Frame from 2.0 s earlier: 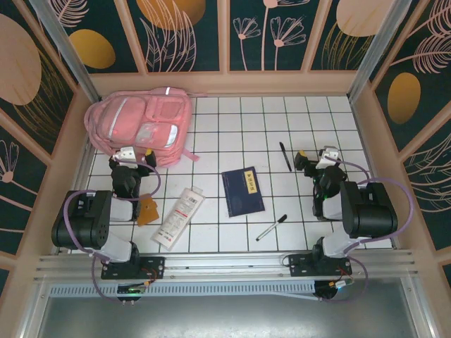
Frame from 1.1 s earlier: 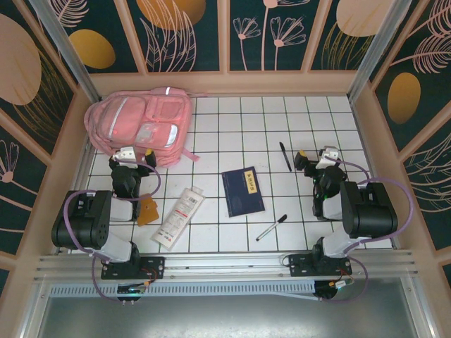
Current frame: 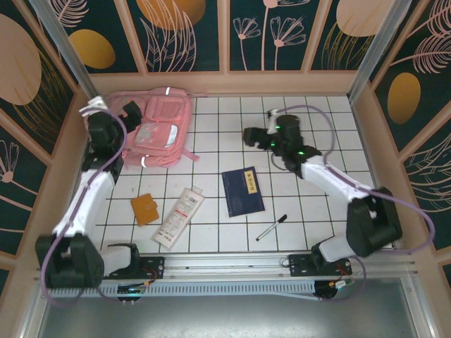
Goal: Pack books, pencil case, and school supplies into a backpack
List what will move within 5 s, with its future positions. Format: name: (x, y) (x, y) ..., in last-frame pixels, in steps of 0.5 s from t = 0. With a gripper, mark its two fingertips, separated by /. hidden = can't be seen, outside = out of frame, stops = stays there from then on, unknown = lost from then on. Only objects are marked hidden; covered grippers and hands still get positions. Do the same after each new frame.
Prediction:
pink backpack: (140, 127) (140, 127) (159, 128) (185, 131) (195, 130) (216, 127) (227, 125) (225, 125) (225, 127) (228, 125) (230, 125)
robot's left gripper: (106, 115)/(128, 102) (160, 133)/(181, 129) (188, 131)/(204, 127) (221, 113)/(242, 110) (141, 155)/(163, 146) (171, 151)/(190, 143) (166, 139)/(187, 131) (167, 147)/(183, 141) (180, 147)/(182, 145) (185, 142)/(186, 141) (186, 135)/(187, 134)
robot's right gripper: (245, 131)/(264, 131) (217, 149)/(233, 150) (219, 152)/(233, 155) (253, 128)/(267, 133) (231, 128)/(239, 131) (261, 127)/(261, 127) (273, 120)/(281, 123) (234, 146)/(242, 147) (236, 159)/(243, 160) (237, 159)/(246, 160) (240, 162)/(249, 163)

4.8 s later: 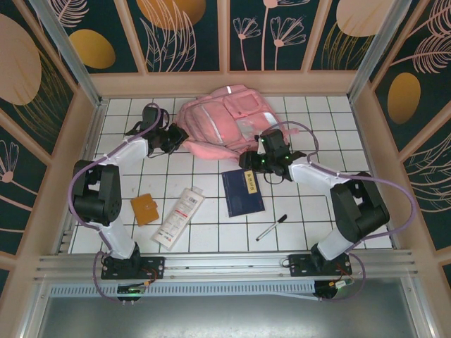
pink backpack: (230, 125) (230, 125) (232, 127) (234, 127) (236, 126) (237, 125) (239, 126) (238, 127) (237, 127) (240, 132) (242, 134)
robot's left gripper: (186, 137)/(187, 136) (187, 133)/(188, 132) (189, 135)/(190, 134) (194, 143)/(195, 142) (197, 145)/(198, 144) (182, 134)/(196, 124) (216, 154)/(227, 151) (221, 154)/(228, 152) (210, 149)/(210, 149) (192, 148)/(192, 148) (201, 150)/(201, 150)
robot's right gripper: (239, 161)/(249, 161) (241, 158)/(246, 158) (218, 156)/(218, 156) (214, 165)/(220, 162) (239, 165)/(243, 150) (238, 153)/(238, 153) (234, 152)/(234, 151) (232, 153)/(232, 153) (235, 152)/(235, 152) (233, 158)/(238, 145) (209, 156)/(209, 156)

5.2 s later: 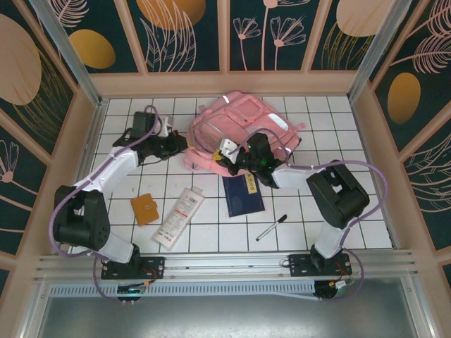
pink backpack: (242, 134) (243, 138) (243, 139) (244, 138) (245, 141) (245, 142) (246, 143) (247, 144) stops
black pen: (293, 151) (297, 146) (298, 143) stops
robot's left gripper: (188, 143)/(188, 143) (178, 134)/(178, 134) (179, 149)/(190, 146) (185, 149)/(194, 161) (193, 154)/(196, 162) (197, 154)/(201, 166) (201, 159)/(203, 166) (199, 159)/(199, 159) (184, 152)/(184, 152) (191, 143)/(201, 165) (190, 140)/(208, 139)
robot's right gripper: (214, 156)/(214, 155) (211, 160)/(216, 147) (201, 166)/(206, 154) (205, 163)/(205, 163) (207, 167)/(207, 167) (209, 168)/(209, 168) (210, 169)/(210, 169) (213, 168)/(213, 167) (219, 169)/(222, 156) (208, 169)/(214, 158) (214, 170)/(220, 163)

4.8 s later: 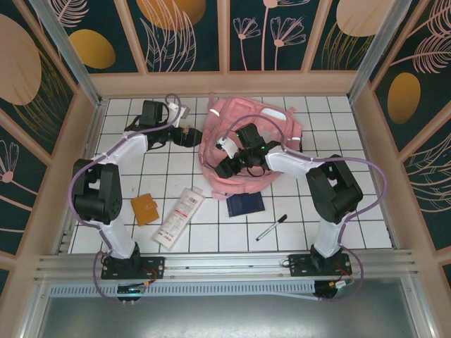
pink backpack: (249, 146) (249, 146) (249, 146) (249, 145) (249, 146) (249, 148) (249, 148) (246, 149) (241, 145) (231, 140) (228, 140)
robot's left gripper: (187, 129)/(203, 134) (196, 149)/(205, 147) (203, 155)/(209, 153) (204, 157)/(204, 157) (202, 149)/(202, 149) (199, 136)/(199, 136) (207, 135)/(207, 135) (201, 137)/(201, 137) (192, 124)/(192, 124) (158, 128)/(173, 128) (198, 123)/(215, 134)
robot's right gripper: (214, 171)/(220, 163) (213, 172)/(219, 164) (211, 172)/(216, 165) (209, 175)/(215, 167) (209, 168)/(209, 168) (225, 172)/(225, 171) (208, 163)/(219, 148) (215, 157)/(215, 157) (219, 154)/(219, 154) (213, 162)/(213, 162) (230, 158)/(241, 139)

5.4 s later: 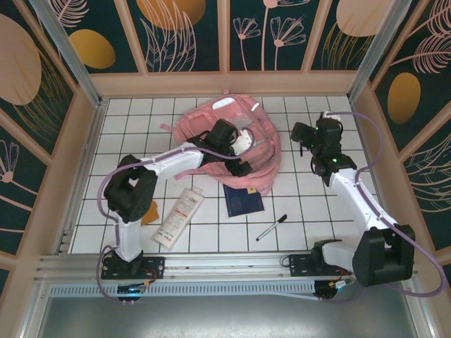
pink backpack: (227, 141) (226, 137) (223, 133) (215, 130) (207, 129) (202, 129) (197, 129) stops
navy blue notebook: (242, 192) (242, 192) (242, 192) (242, 192) (242, 192) (242, 192) (241, 192) (240, 193) (238, 194) (235, 195) (232, 164)
robot's left gripper: (240, 146)/(251, 165) (242, 142)/(251, 152) (240, 146)/(241, 147) (218, 109)/(218, 109) (209, 107)/(209, 107) (204, 112)/(204, 112) (203, 123)/(203, 123) (200, 150)/(214, 151) (211, 194)/(225, 191) (221, 190)/(226, 189) (219, 157)/(219, 157)
robot's right gripper: (298, 125)/(323, 132) (285, 135)/(303, 141) (280, 138)/(296, 143) (269, 146)/(282, 150) (253, 150)/(264, 154) (234, 162)/(245, 162) (245, 185)/(259, 184) (251, 191)/(252, 191) (250, 196)/(251, 196) (249, 197)/(249, 197) (252, 168)/(266, 174)

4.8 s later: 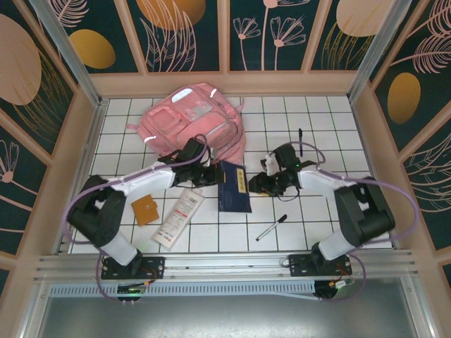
pink backpack: (194, 130) (194, 130) (194, 130) (194, 130) (194, 130) (194, 130) (193, 129) (192, 129) (204, 131) (212, 135) (208, 134)
navy blue notebook: (234, 187) (233, 144) (237, 134) (244, 134) (265, 129) (285, 124) (285, 124) (281, 126) (262, 138) hidden hidden
robot's left gripper: (224, 178)/(224, 178) (221, 134)/(221, 134) (224, 138)/(224, 138) (208, 139)/(215, 128) (208, 141)/(224, 142) (210, 133)/(224, 138) (214, 136)/(230, 145) (215, 138)/(223, 143) (214, 104)/(214, 104) (216, 83)/(216, 83) (219, 80)/(226, 82)
robot's right gripper: (248, 189)/(255, 191) (248, 157)/(256, 173) (243, 138)/(242, 154) (252, 131)/(252, 132) (297, 123)/(297, 124) (293, 126)/(294, 127) (289, 128)/(289, 129) (285, 129)/(286, 130) (271, 138)/(272, 139) (242, 136)/(242, 136) (221, 131)/(221, 132)

